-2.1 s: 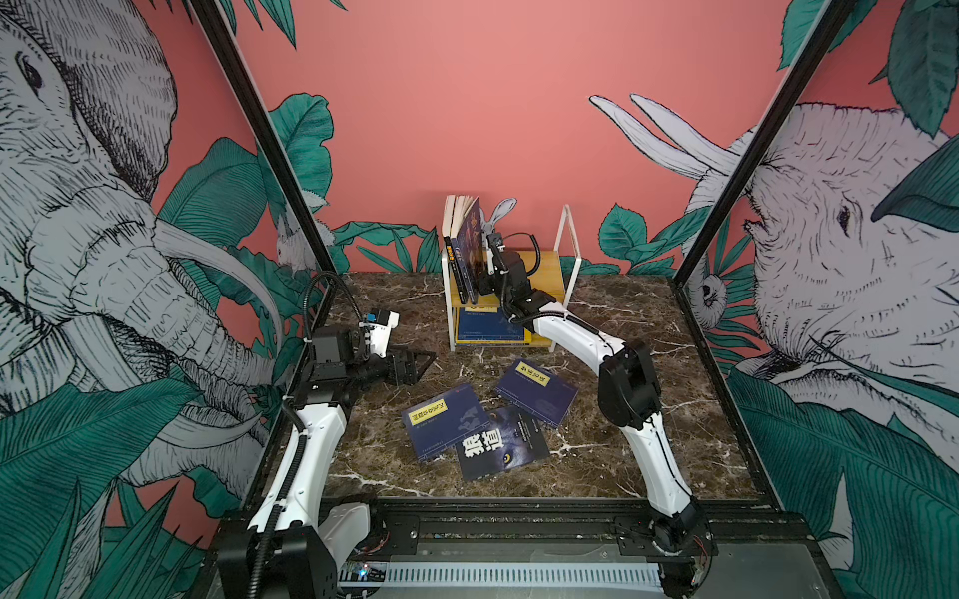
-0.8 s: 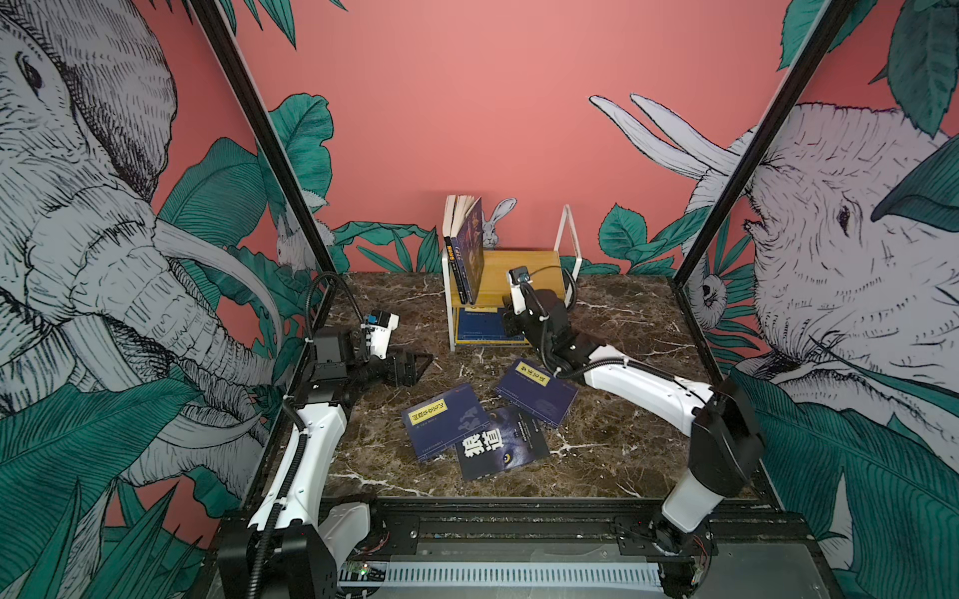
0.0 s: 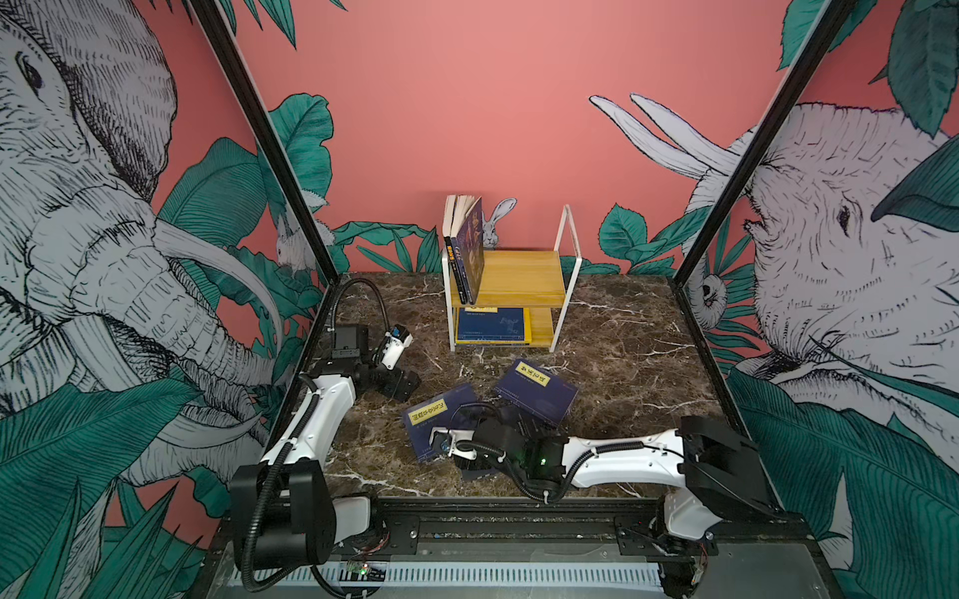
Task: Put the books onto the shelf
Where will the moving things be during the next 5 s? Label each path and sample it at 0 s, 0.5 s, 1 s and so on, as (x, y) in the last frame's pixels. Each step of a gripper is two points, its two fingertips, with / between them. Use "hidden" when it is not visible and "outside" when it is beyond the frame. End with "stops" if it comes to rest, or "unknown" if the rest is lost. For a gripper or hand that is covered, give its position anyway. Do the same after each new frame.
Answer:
navy book with yellow label: (445, 421) (445, 421) (446, 420) (447, 419) (449, 419) (457, 411) (475, 391) (493, 371) (501, 349) (505, 336) (506, 336)
left gripper: (418, 383)/(414, 392) (424, 409)/(417, 418) (420, 413)/(411, 423) (419, 416)/(409, 426) (422, 415)/(411, 425) (422, 413)/(412, 425) (421, 410)/(412, 424) (420, 406)/(412, 424) (425, 398)/(416, 418) (429, 393)/(419, 413) (427, 388)/(419, 405)
right gripper: (451, 455)/(453, 445) (439, 458)/(437, 448) (439, 455)/(437, 444) (441, 453)/(440, 441) (446, 452)/(445, 440) (453, 441)/(452, 429) (466, 417)/(464, 406) (479, 392)/(477, 382) (486, 369)/(484, 359) (490, 355)/(489, 346) (492, 354)/(490, 345)

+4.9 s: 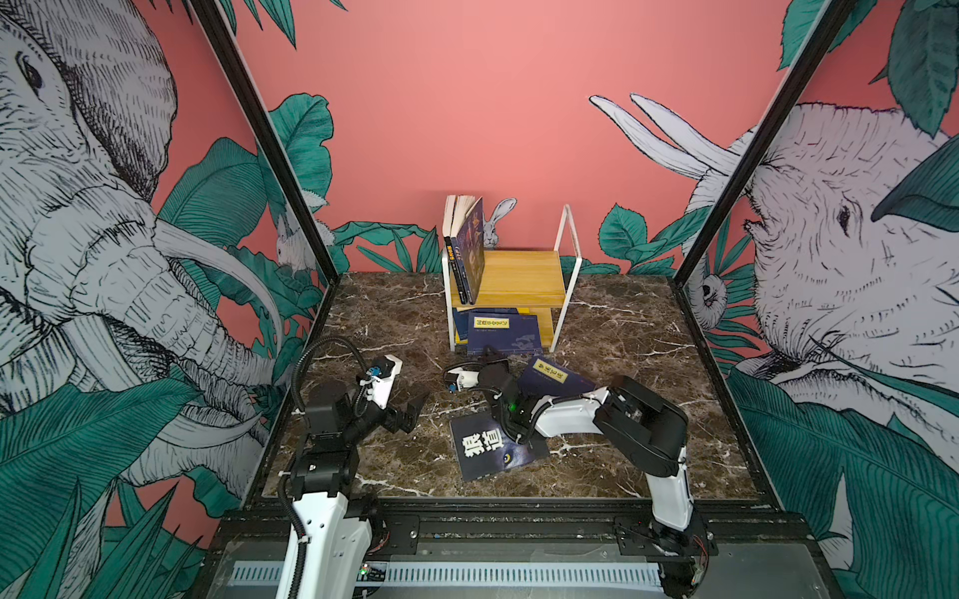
navy book with yellow label: (503, 337) (514, 334) (552, 352) (595, 370) (616, 379) stops
left gripper: (429, 392)/(420, 410) (423, 361)/(419, 374) (433, 311)/(430, 320) (446, 304)/(444, 313) (455, 305)/(453, 315) (456, 304)/(454, 314) (457, 303)/(455, 313) stops
right gripper: (490, 355)/(489, 346) (498, 353)/(497, 343) (534, 372)/(534, 362) (575, 387)/(578, 377) (595, 394)/(599, 383) stops

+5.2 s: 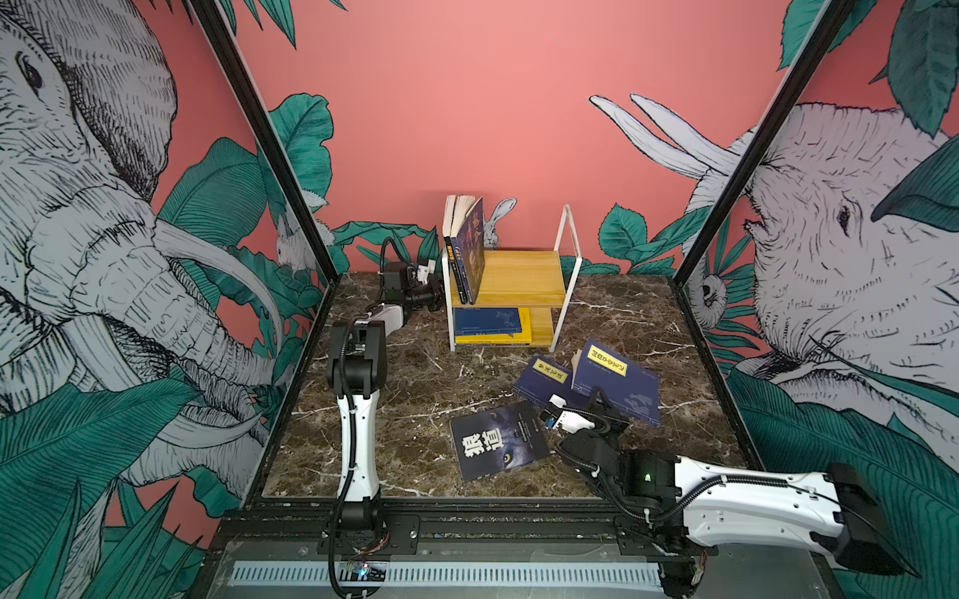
navy book with yellow label: (614, 382) (614, 382) (614, 382) (598, 382) (536, 382) (520, 359) (500, 338) (497, 328) (493, 319) stops
left gripper: (462, 298)/(460, 308) (464, 303)/(463, 314) (460, 299)/(458, 309) (446, 295)/(444, 306) (428, 302)/(425, 312) (416, 356)/(412, 369) (418, 368)/(413, 380) (418, 368)/(414, 380) (419, 358)/(416, 371) (430, 304)/(427, 314) (443, 294)/(442, 305)
right gripper: (592, 395)/(596, 386) (592, 395)/(596, 386) (591, 396)/(596, 387) (575, 399)/(579, 390) (519, 405)/(518, 396) (503, 382)/(502, 373) (485, 361)/(484, 352) (482, 350)/(480, 341) (478, 339)/(476, 330) (483, 341)/(481, 332) (488, 339)/(485, 330)

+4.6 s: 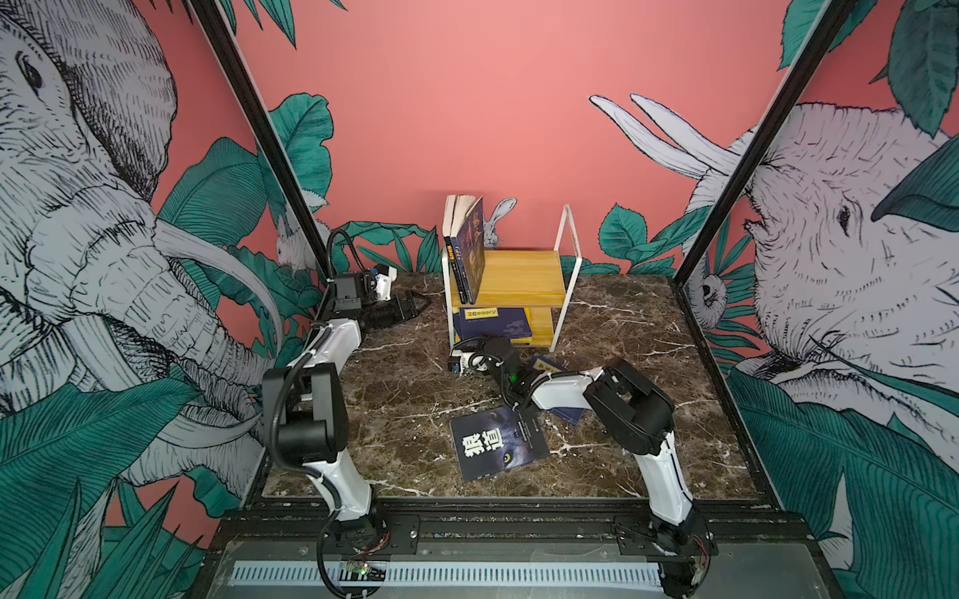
left gripper: (432, 297)/(429, 305) (445, 294)/(444, 305) (448, 294)/(447, 305) (450, 294)/(448, 305) (450, 294)/(448, 306) (451, 298)/(450, 308) (451, 297)/(450, 308) (452, 298)/(451, 308) (453, 294)/(451, 305) stops
right gripper: (484, 341)/(482, 332) (489, 338)/(485, 329) (493, 334)/(490, 325) (493, 326)/(490, 317) (493, 326)/(490, 317) (493, 326)/(490, 317) (493, 326)/(490, 317) (493, 327)/(490, 318) (495, 334)/(492, 324) (513, 348)/(509, 337) (527, 365)/(523, 353)

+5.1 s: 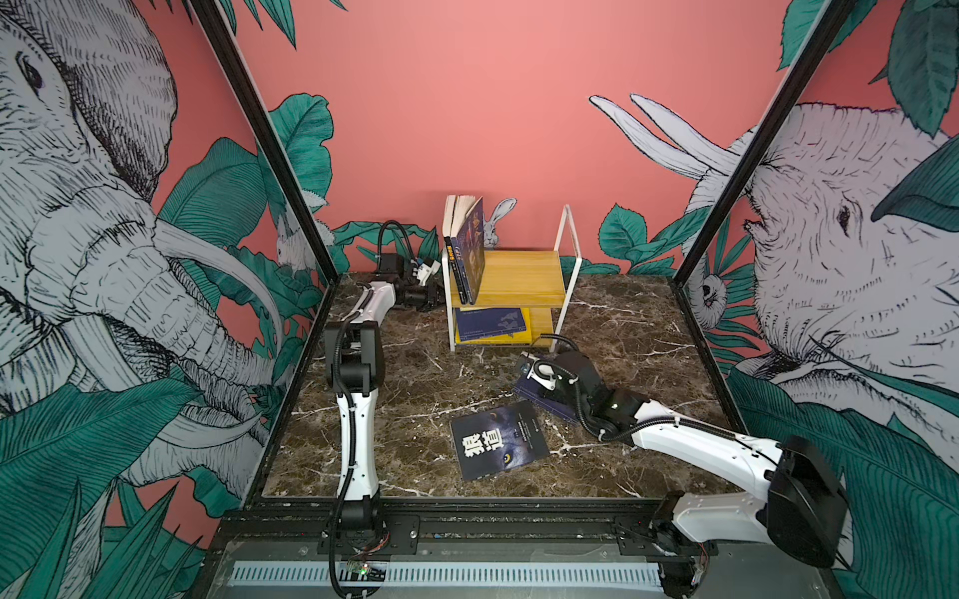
right gripper: (529, 367)/(524, 355) (541, 374)/(538, 364) (561, 344)/(559, 335) (572, 307)/(572, 298) (554, 307)/(554, 298) (542, 308)/(542, 301) (528, 313)/(528, 305) (526, 314)/(526, 307) (530, 316)/(530, 308) (547, 311)/(547, 303) (530, 312)/(530, 304)

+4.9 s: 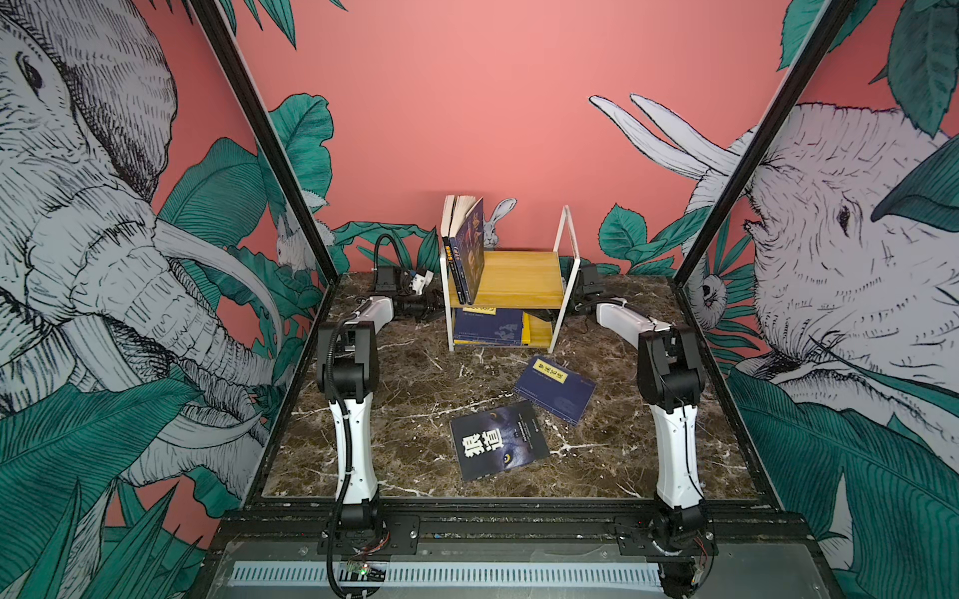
right gripper: (529, 313)/(529, 305) (536, 306)/(536, 298) (573, 327)/(571, 319) (566, 349)/(564, 340) (538, 367)/(535, 358) (521, 369)/(518, 360) (514, 354)/(511, 345) (511, 350)/(508, 341) (508, 349)/(505, 340) stops

